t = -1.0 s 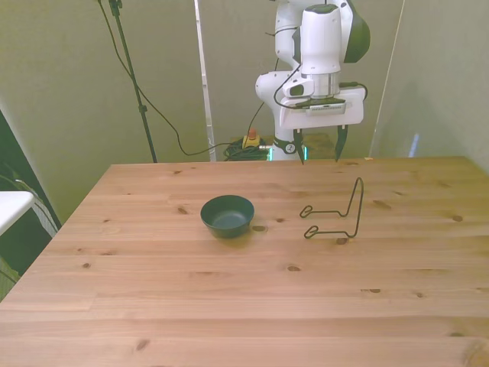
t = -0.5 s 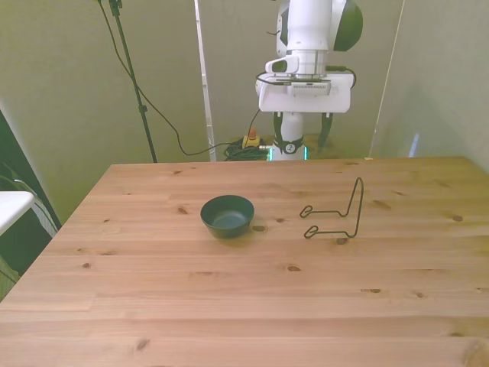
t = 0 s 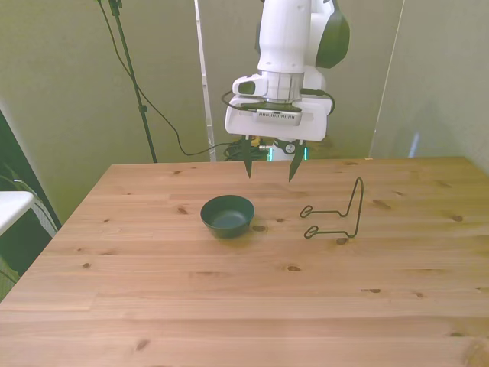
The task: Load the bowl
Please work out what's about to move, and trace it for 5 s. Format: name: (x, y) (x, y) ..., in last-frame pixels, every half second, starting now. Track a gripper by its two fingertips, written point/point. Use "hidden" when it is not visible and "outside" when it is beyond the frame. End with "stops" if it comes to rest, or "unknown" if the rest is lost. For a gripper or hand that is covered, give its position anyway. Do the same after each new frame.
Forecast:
dark green bowl: (228, 216) (228, 216) (228, 216) (228, 216) (228, 216) (228, 216) (228, 216) (235, 216) (290, 177) (320, 154) (325, 163)
gripper: (253, 173)/(289, 176) (233, 186)/(268, 194) (230, 204)/(263, 212) (234, 211)/(267, 219) (236, 216)/(269, 223) (242, 217)/(269, 222) (250, 218)/(262, 220) (261, 217)/(261, 217) (311, 172)/(311, 172) (341, 132)/(341, 132) (338, 138)/(338, 138)

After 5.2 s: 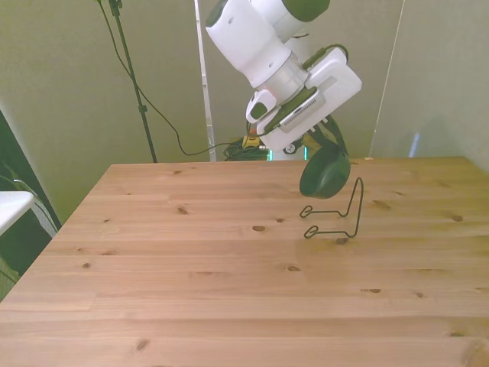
dark green bowl: (325, 173) (333, 189) (335, 194) (336, 198) (336, 201) (335, 206) stops
gripper: (341, 148)/(341, 148) (349, 170)/(349, 170) (354, 177)/(354, 177) (353, 180)/(353, 180) (353, 183)/(353, 183) (351, 188)/(351, 188) (351, 189)/(351, 189) (351, 190)/(351, 190) (345, 186)/(353, 182) (330, 172)/(356, 167) (325, 150)/(363, 146)

